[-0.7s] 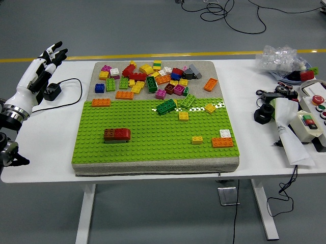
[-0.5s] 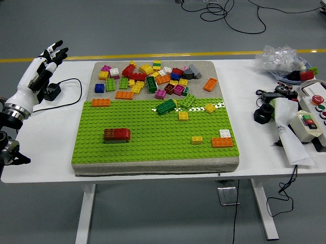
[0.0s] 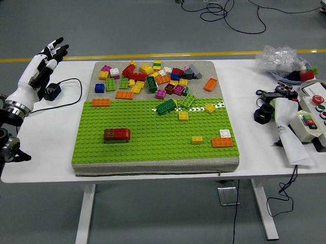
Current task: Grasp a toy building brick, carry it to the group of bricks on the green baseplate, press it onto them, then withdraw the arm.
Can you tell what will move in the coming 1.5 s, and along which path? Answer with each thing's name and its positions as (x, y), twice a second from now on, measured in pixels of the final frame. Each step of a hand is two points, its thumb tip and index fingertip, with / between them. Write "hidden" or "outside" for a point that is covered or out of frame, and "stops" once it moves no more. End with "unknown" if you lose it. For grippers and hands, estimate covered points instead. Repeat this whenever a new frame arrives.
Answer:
white and black robot hand: (66, 52)/(62, 39) (64, 51)/(60, 38) (63, 49)/(59, 36) (63, 47)/(59, 33)

